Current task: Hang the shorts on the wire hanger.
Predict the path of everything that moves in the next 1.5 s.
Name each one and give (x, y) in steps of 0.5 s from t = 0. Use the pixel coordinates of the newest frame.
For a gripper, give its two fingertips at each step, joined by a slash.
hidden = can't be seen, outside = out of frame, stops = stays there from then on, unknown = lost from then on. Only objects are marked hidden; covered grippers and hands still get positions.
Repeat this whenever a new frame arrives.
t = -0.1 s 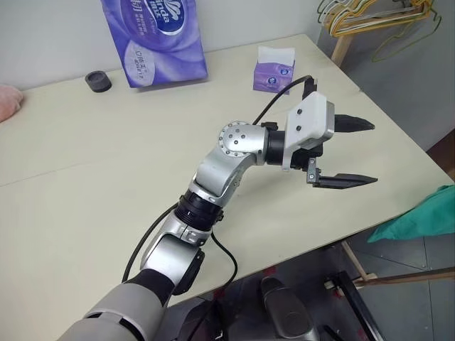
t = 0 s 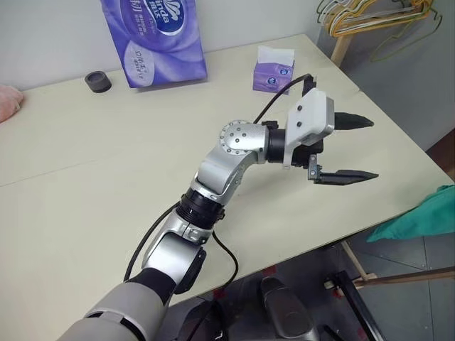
left gripper: (374, 124)/(379, 175) (291, 132)/(309, 166) (207, 141)/(240, 156) (132, 157)/(173, 156)

